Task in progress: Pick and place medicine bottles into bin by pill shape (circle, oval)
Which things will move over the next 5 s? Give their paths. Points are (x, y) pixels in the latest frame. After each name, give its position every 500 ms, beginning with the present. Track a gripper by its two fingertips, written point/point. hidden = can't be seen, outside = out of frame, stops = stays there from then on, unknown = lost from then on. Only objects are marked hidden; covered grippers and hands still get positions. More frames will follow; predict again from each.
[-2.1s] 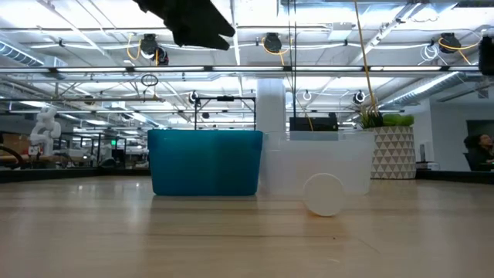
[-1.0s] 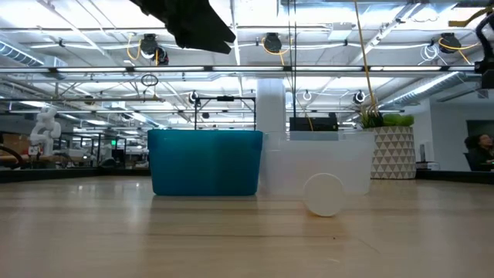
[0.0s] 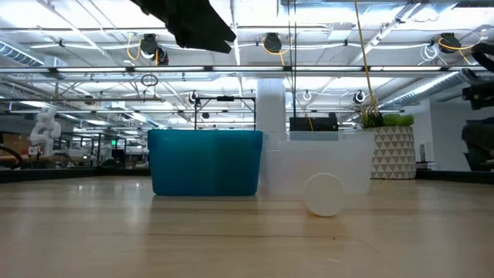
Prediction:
light blue medicine bottle: hidden hidden (492, 181) (492, 181) (486, 175) (463, 152) (394, 84) (345, 40) (341, 42) (337, 41) (328, 40)
robot's left gripper: (231, 50)/(235, 40) (231, 50)/(235, 40) (231, 50)/(235, 40) (231, 50)/(235, 40) (231, 50)/(235, 40) (233, 44)/(238, 33) (249, 10)/outside (292, 8)/outside (322, 43)/(336, 17) (323, 38)/(333, 19) (323, 43)/(330, 25)
robot's right gripper: outside outside outside outside outside (483, 151)/(491, 152) (399, 68)/(396, 74) (354, 46)/(351, 52) (354, 49)/(350, 54) (352, 49)/(349, 54) (342, 47)/(338, 51)

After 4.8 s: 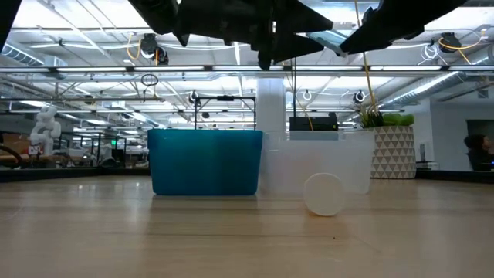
light blue medicine bottle: (329, 40) (327, 41) (318, 21) hidden hidden hidden hidden hidden hidden hidden (259, 24)
robot's left gripper: (322, 45)/(330, 26) (325, 40)/(329, 30) (319, 29)/(321, 21) outside outside outside outside outside outside outside (208, 12)/outside
robot's right gripper: (342, 47)/(338, 51) (342, 48)/(338, 52) (338, 43)/(334, 48) (319, 4)/(319, 12) outside outside outside outside outside outside (269, 16)/(272, 22)

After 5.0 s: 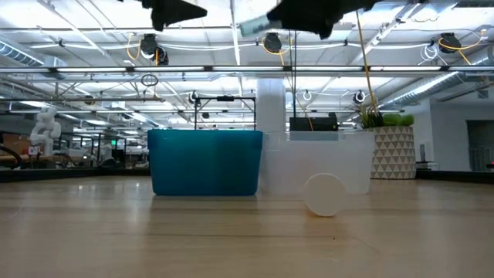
light blue medicine bottle: (259, 24) (276, 61) (283, 112) (287, 130) (288, 137) (289, 144) hidden hidden hidden hidden hidden
robot's left gripper: (208, 12)/outside (203, 29)/(208, 14) (203, 33)/(208, 18) (203, 33)/(208, 17) stops
robot's right gripper: (269, 16)/(272, 22) (287, 42)/(288, 50) (292, 103)/(293, 108) (293, 118)/(295, 121) (293, 150)/(294, 152) (289, 132)/(290, 134) (294, 147)/(295, 148) (293, 146)/(293, 147) (301, 146)/(300, 146) (320, 149)/(318, 149) (328, 172)/(325, 170)

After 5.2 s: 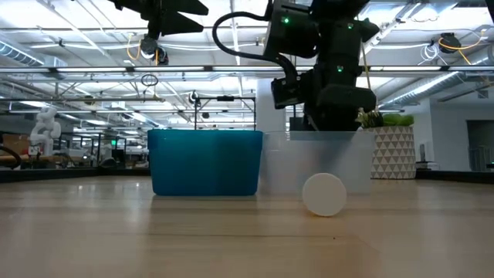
light blue medicine bottle: hidden hidden hidden (311, 128) (287, 81) (279, 76) (271, 73) (268, 71) (247, 48) hidden hidden
robot's left gripper: (204, 29)/(209, 14) (204, 29)/(209, 14) (204, 29)/(209, 14) (209, 15)/outside (245, 40)/(242, 16) (263, 64)/(266, 49) (264, 71)/(266, 62) (266, 64)/(266, 60) (248, 40)/(248, 35) outside outside
robot's right gripper: (327, 172)/(323, 170) (322, 172)/(318, 171) (321, 175)/(318, 174) (312, 127)/(310, 129) (288, 70)/(287, 75) (283, 76)/(283, 81) (271, 68)/(272, 73) (270, 69)/(270, 74) (273, 53)/(275, 63) outside/(286, 16) outside

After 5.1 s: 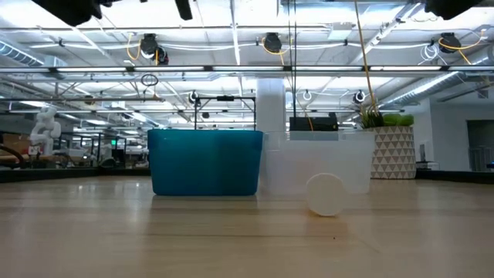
light blue medicine bottle: hidden hidden hidden hidden hidden (250, 19) (275, 86) (282, 127) (283, 151) hidden hidden
robot's left gripper: outside outside outside outside outside (194, 12)/outside (190, 27)/(193, 11) stops
robot's right gripper: outside outside outside outside outside outside/(260, 2) (278, 69)/(278, 75) (288, 124)/(288, 126) (285, 140)/(284, 142) (283, 140)/(283, 141) (274, 114)/(274, 118)

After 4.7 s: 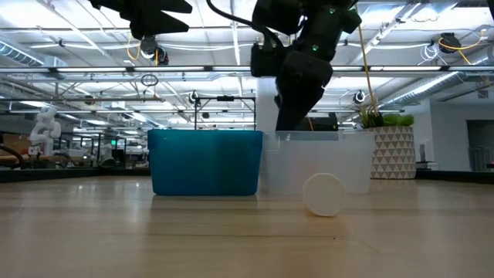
yellow medicine bottle: hidden hidden hidden hidden hidden hidden hidden hidden (316, 76) (315, 124) (317, 151)
robot's left gripper: (190, 28)/(193, 11) (190, 28)/(193, 11) (190, 28)/(193, 11) (190, 27)/(193, 10) (190, 27)/(193, 10) (190, 26)/(193, 9) (190, 26)/(193, 9) (190, 26)/(193, 9) (191, 22)/(193, 3) stops
robot's right gripper: (281, 138)/(280, 140) (273, 88)/(275, 92) (286, 103)/(290, 104) (297, 127)/(301, 128) (294, 145)/(298, 144) (302, 151)/(305, 150) (304, 150)/(306, 150) (309, 107)/(312, 108) (320, 53)/(320, 60) (316, 108)/(317, 112) (317, 141)/(317, 141)

